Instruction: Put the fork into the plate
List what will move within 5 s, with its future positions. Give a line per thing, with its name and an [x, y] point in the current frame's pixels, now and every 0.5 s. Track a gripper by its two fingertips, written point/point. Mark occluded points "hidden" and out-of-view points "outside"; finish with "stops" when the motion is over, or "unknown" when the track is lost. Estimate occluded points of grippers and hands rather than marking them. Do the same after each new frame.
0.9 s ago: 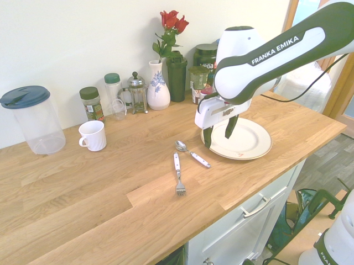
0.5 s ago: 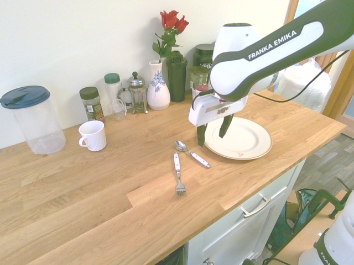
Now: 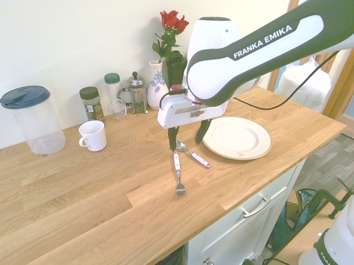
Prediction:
white-handled fork: [179, 174] [179, 174] [179, 174] [179, 174] [179, 174] [179, 174] [181, 174] [182, 168] [184, 150] [203, 148] [221, 147]
robot gripper: [173, 151]/[197, 144] [169, 166]/[194, 158] [167, 173]/[193, 166] [167, 175]/[192, 169] [170, 175]/[190, 170] [176, 174]/[186, 171] [179, 174]/[183, 173] [179, 168]/[183, 167] [181, 149]/[185, 149] [200, 147]/[203, 148] [218, 146]/[222, 146]

